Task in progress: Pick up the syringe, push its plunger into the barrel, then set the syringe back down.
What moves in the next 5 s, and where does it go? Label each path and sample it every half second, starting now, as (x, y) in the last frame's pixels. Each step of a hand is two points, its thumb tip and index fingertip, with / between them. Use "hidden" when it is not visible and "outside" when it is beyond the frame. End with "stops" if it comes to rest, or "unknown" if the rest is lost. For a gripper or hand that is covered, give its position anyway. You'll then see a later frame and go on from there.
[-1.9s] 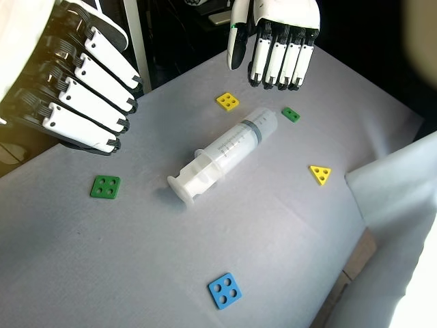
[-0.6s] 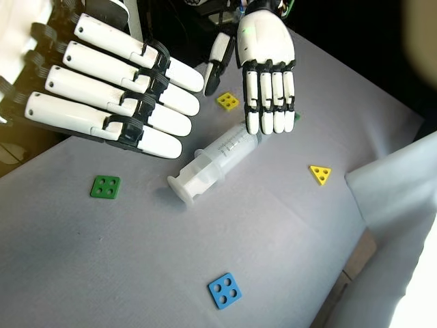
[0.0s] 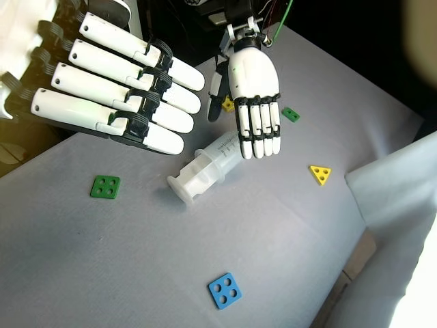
large translucent plastic syringe: (225, 155) (225, 155) (225, 155) (225, 155) (224, 153) (223, 152) (223, 150) (221, 146) (216, 141) (217, 139) (222, 139)
left robot hand: (122, 20)/(202, 82) (122, 22)/(200, 85) (125, 35)/(202, 77) (131, 31)/(204, 91) (127, 18)/(188, 124) (119, 34)/(167, 145) (117, 54)/(158, 153) (112, 74)/(152, 165) (111, 110)/(149, 183) (123, 128)/(155, 191) (147, 128)/(172, 186)
right robot hand: (212, 120)/(247, 158) (212, 134)/(245, 171) (213, 139)/(246, 176) (215, 143)/(247, 179) (217, 143)/(244, 173) (218, 142)/(241, 167) (218, 140)/(242, 167) (217, 134)/(243, 165) (216, 126)/(243, 161) (217, 123)/(245, 159) (220, 123)/(249, 159)

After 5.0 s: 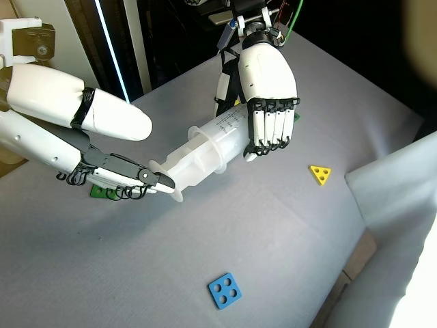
large translucent plastic syringe: (223, 139) (237, 135) (250, 130) (244, 129) (239, 128) (234, 128) (229, 131) (224, 133) (226, 138) (228, 144) (228, 146)
left robot hand: (150, 128)/(173, 186) (185, 108)/(206, 171) (216, 87)/(231, 148) (186, 92)/(208, 165) (156, 96)/(184, 182) (126, 100)/(160, 199) (121, 97)/(163, 196) (116, 94)/(166, 193) (117, 90)/(171, 182) (118, 97)/(177, 170) (130, 102)/(232, 119)
right robot hand: (221, 123)/(249, 159) (231, 123)/(263, 156) (234, 123)/(265, 156) (230, 121)/(258, 156) (226, 119)/(252, 156) (221, 118)/(245, 156) (216, 122)/(238, 158) (210, 126)/(230, 159) (212, 129)/(228, 162) (186, 122)/(234, 172) (206, 91)/(245, 164)

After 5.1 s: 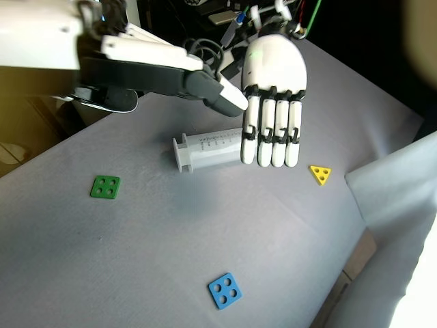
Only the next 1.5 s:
left robot hand: (133, 102)/(245, 107) (139, 109)/(226, 106) (145, 116)/(206, 105) (152, 123)/(187, 104)
right robot hand: (213, 83)/(247, 162) (222, 67)/(251, 123) (230, 51)/(255, 83) (239, 36)/(259, 44)

